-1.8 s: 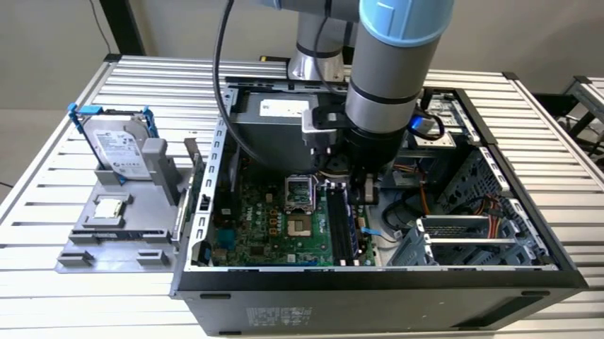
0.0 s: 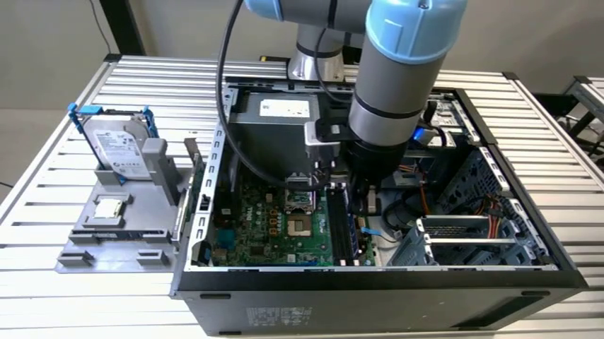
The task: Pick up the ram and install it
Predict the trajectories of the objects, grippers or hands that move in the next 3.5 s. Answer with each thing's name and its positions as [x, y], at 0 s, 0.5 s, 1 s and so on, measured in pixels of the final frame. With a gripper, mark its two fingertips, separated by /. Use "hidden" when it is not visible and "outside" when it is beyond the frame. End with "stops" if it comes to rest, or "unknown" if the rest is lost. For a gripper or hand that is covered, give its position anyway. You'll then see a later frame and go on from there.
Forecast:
gripper: [354, 210]/[354, 210] [353, 214]/[353, 214] [353, 216]/[353, 216] [355, 208]/[355, 208] [359, 200]/[359, 200] [362, 192]/[362, 192] [364, 186]/[364, 186] [364, 185]/[364, 185]

